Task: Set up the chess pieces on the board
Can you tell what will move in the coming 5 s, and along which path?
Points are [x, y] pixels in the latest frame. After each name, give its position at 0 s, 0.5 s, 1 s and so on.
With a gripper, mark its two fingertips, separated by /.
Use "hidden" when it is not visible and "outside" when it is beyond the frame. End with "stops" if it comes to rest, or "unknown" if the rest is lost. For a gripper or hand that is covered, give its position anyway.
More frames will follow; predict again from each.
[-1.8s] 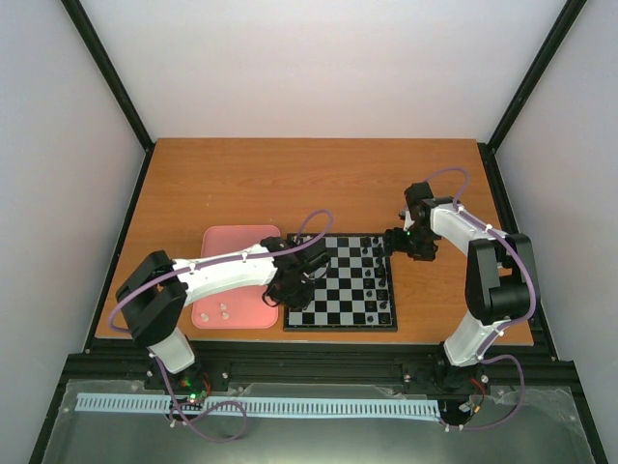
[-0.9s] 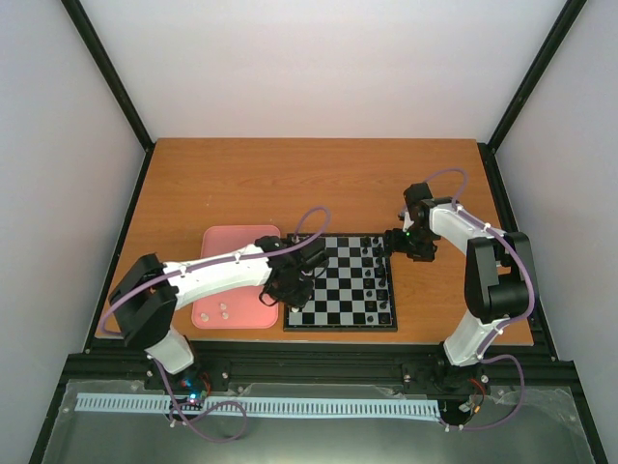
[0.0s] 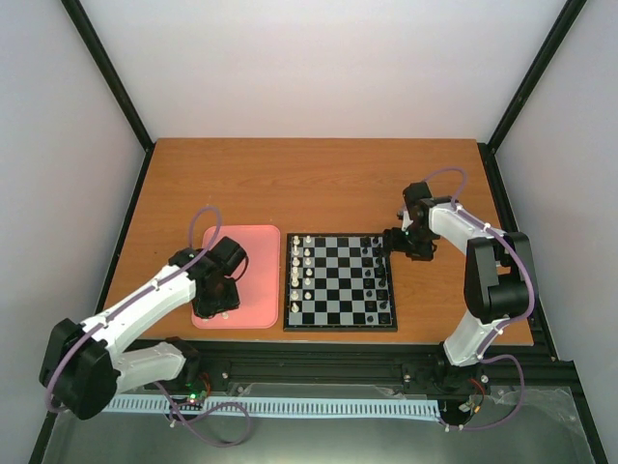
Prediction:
white chess pawn: hidden hidden [223, 306] [224, 305] [224, 304] [224, 304] [224, 304] [224, 304] [224, 293] hidden hidden
robot's left gripper: [215, 309]/[231, 305] [219, 308]/[230, 303] [221, 308]/[230, 305] [225, 307]/[225, 307] [238, 277]/[238, 277] [225, 300]/[241, 293] [216, 304]/[228, 297] [222, 305]/[228, 301] [224, 304]/[226, 303] [267, 264]/[269, 264] [308, 292]/[310, 292]

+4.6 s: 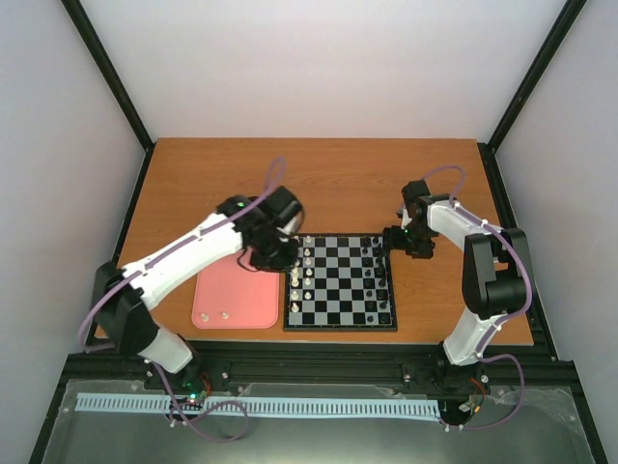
robot's left gripper: [287, 271]/[289, 271] [307, 295]/[309, 296] [304, 303]/[305, 304] [306, 307]/[308, 308] [309, 305]/[311, 306] [309, 305]/[311, 306] [305, 305]/[310, 308] [306, 294]/[317, 301] [257, 262]/[278, 263] [194, 316]/[208, 305] [204, 329]/[214, 319]

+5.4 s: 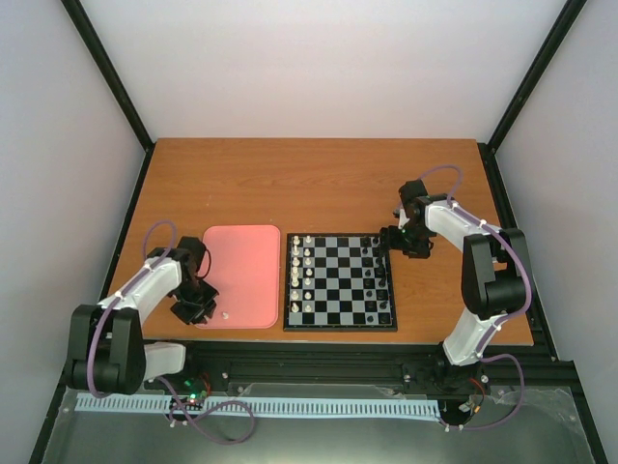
white chess rook: [204, 317] hidden hidden hidden hidden hidden hidden [294, 318] stops
robot's left gripper: [206, 322]/[210, 317] [207, 283]/[209, 281] [281, 305]/[284, 305] [287, 318]/[290, 319] [290, 322]/[292, 322] [291, 322]/[293, 323] [290, 321]/[295, 323] [292, 319]/[299, 321] [286, 310]/[300, 316] [235, 302]/[255, 300] [218, 320]/[229, 314]

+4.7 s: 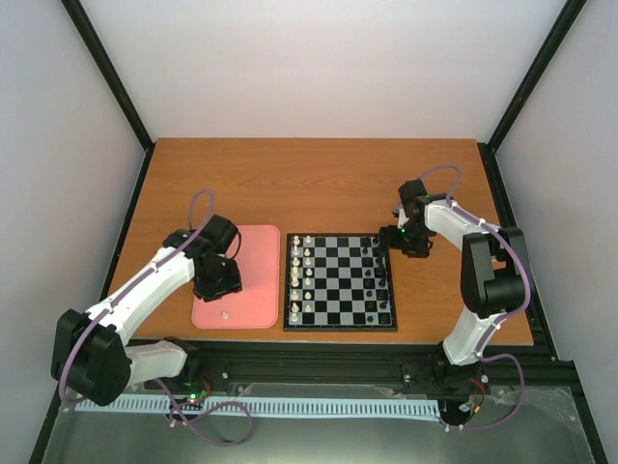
white chess pawn: [225, 315] [226, 315] [226, 312] [227, 294] [226, 261] [217, 241] [212, 234] [213, 237] [216, 240] [218, 237] [219, 233]
robot's left gripper: [222, 296]/[239, 290] [220, 322]/[230, 317] [228, 319]/[231, 317] [231, 298]/[231, 298] [215, 255]/[233, 246] [207, 232]/[220, 231] [208, 230]/[220, 231] [208, 234]/[220, 235] [218, 240]/[222, 240] [208, 237]/[223, 237] [215, 224]/[229, 222]

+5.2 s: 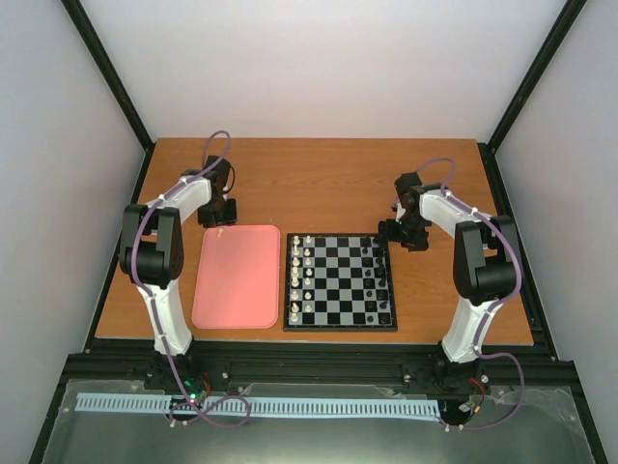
white chess pawn: [220, 231] [220, 233] [219, 233] [219, 233] [219, 233] [222, 231] [236, 219] [252, 211] [267, 219] [246, 234] [214, 242]
robot's left gripper: [217, 226]/[230, 224] [217, 227]/[230, 226] [216, 226]/[227, 225] [218, 232]/[228, 231] [221, 230]/[227, 229] [219, 230]/[224, 230] [234, 218]/[239, 215] [252, 201]/[256, 195] [257, 195]/[259, 188] [257, 194]/[259, 186] [220, 231]/[227, 223]
robot's right gripper: [380, 247]/[409, 250] [380, 247]/[409, 250] [380, 246]/[409, 249] [380, 245]/[409, 248] [380, 245]/[409, 248] [380, 245]/[409, 248] [372, 225]/[402, 226] [321, 212]/[350, 202] [271, 202]/[290, 193] [260, 191]/[275, 185] [271, 199]/[286, 193]

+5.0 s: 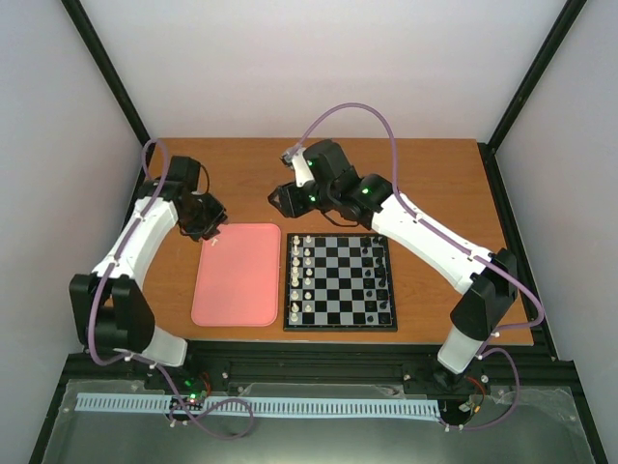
white chess pawn: [214, 242] [217, 245] [216, 244] [213, 242] [210, 241] [211, 239] [222, 227] [248, 187] [249, 172] hidden hidden
robot's left gripper: [220, 231]/[227, 222] [204, 238]/[214, 235] [213, 238]/[223, 238] [211, 240]/[221, 240] [209, 240]/[218, 241] [212, 237]/[215, 238] [223, 224]/[226, 223] [249, 182]/[251, 179] [249, 170]/[250, 166] stops
robot's right gripper: [271, 198]/[286, 193] [291, 200]/[307, 195] [298, 203]/[313, 200] [298, 206]/[313, 203] [298, 209]/[313, 206] [298, 210]/[312, 207] [300, 215]/[314, 212] [286, 203]/[299, 197] [262, 178]/[274, 172] [250, 168]/[258, 164] [246, 173]/[250, 171]

